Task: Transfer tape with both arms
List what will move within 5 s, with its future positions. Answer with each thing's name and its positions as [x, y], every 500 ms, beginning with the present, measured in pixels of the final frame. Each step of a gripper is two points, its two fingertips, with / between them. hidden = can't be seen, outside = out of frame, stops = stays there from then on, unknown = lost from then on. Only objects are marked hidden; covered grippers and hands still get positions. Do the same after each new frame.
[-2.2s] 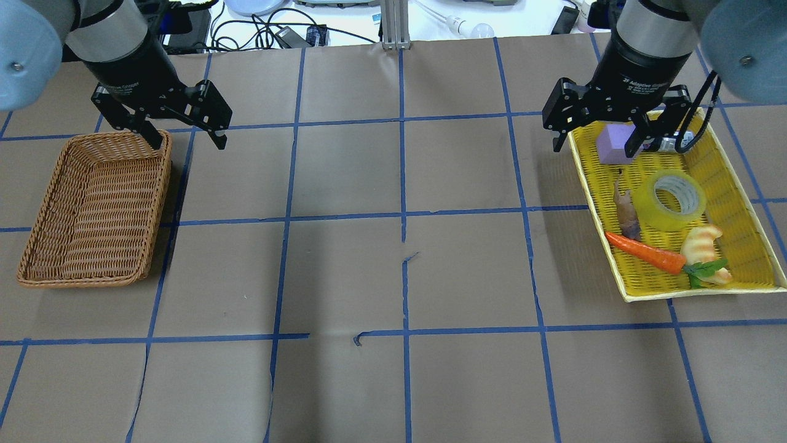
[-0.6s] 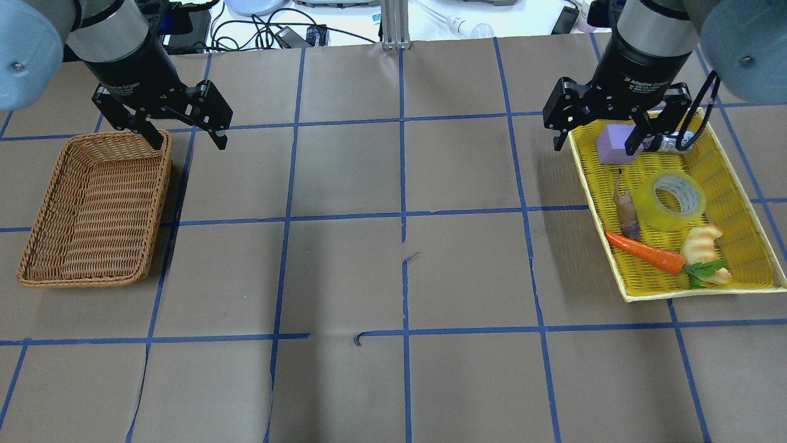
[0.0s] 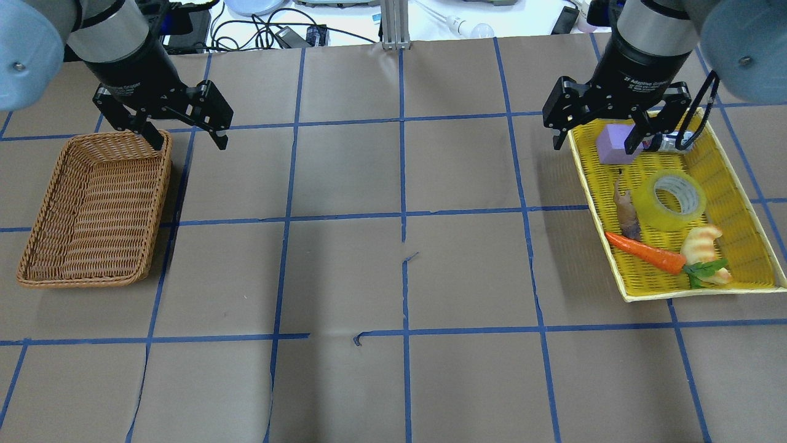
yellow tape roll: [670, 199] [670, 199] [670, 199] [670, 199] [670, 199] [670, 199] [672, 200] [679, 202] [685, 205] [695, 194] [687, 176]
robot's right gripper: [558, 145]/[623, 150] [561, 146]/[626, 151] [587, 143]/[651, 145] [658, 158]/[714, 152] [656, 191]/[698, 176] [641, 207]/[679, 190] [638, 213]/[672, 198] [639, 217]/[669, 205] [654, 213]/[665, 209] [670, 201]/[679, 197] [665, 177]/[675, 173]

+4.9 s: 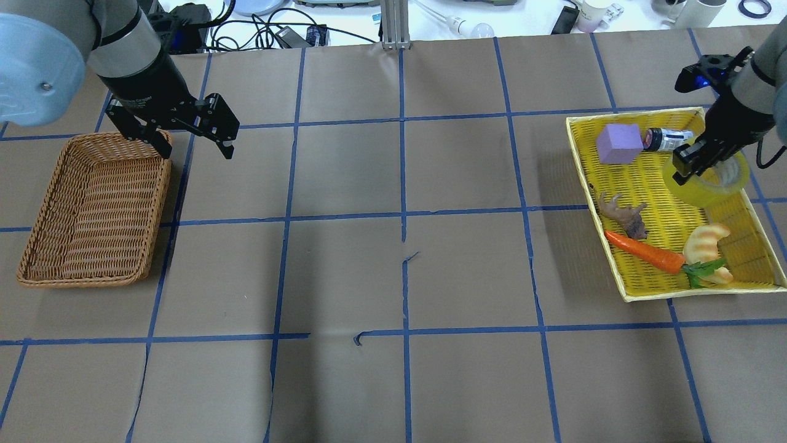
yellow tape roll: [706, 176] [582, 179] [481, 211] [423, 245] [395, 264] [385, 268] [375, 272] [370, 274] stops
robot's left gripper: [171, 154]/[228, 154] [171, 154]/[228, 154] [171, 153]/[228, 153] [171, 152]/[228, 152] [172, 153]/[228, 152] [176, 157]/[232, 155] [180, 158]/[235, 157] [198, 174]/[251, 172] [252, 202]/[303, 197] [296, 258]/[345, 257] [307, 273]/[353, 273]
robot's right gripper: [675, 180]/[685, 177] [554, 176]/[565, 174] [449, 206]/[460, 205] [392, 242]/[402, 241] [361, 263]/[372, 263] [344, 272]/[355, 272] [333, 263]/[363, 263] [388, 217]/[437, 217] [481, 186]/[534, 189] [548, 154]/[608, 158] [562, 153]/[623, 155]

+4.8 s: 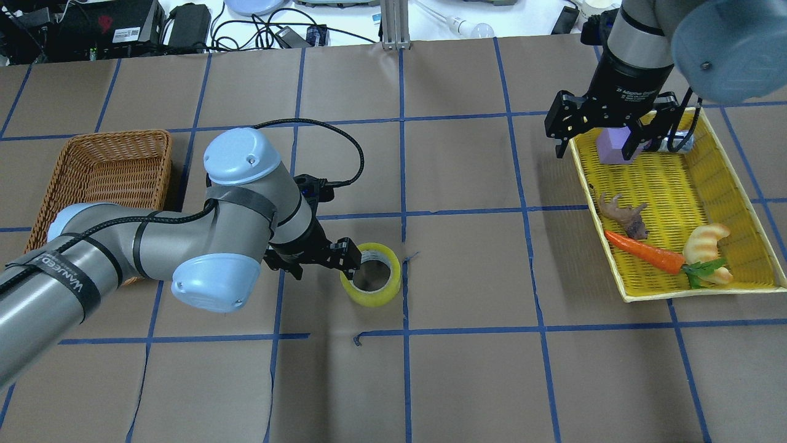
yellow tape roll: [370, 274] [366, 272] [362, 269] [343, 261] [260, 226] [165, 211] [91, 214] [81, 214] [98, 219] [106, 221] [108, 221]
robot's left gripper: [303, 275]/[349, 274] [313, 264]/[357, 264] [319, 267]/[358, 267] [331, 269]/[342, 269] [266, 238]/[276, 239] [131, 200]/[142, 202] [54, 215]/[64, 218] [57, 208]/[66, 210] [81, 218]/[91, 220] [58, 200]/[97, 209] [71, 176]/[118, 181]

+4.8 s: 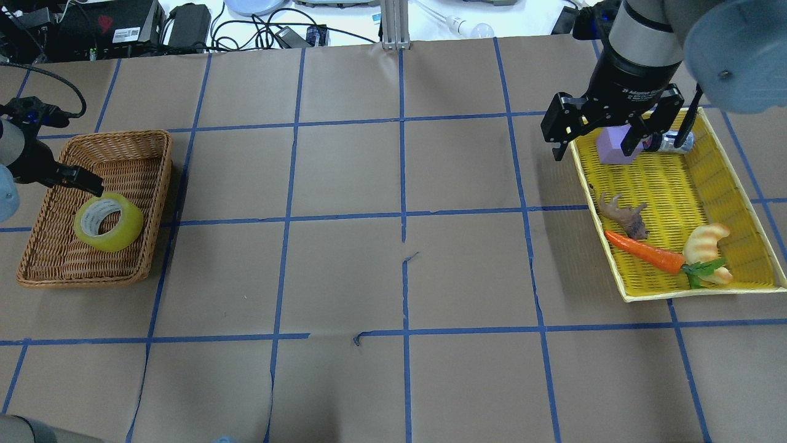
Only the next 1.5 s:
robot's left gripper: [55, 184]/[100, 193] [103, 172]/[152, 171] [167, 178]/[220, 174] [179, 170]/[238, 166]

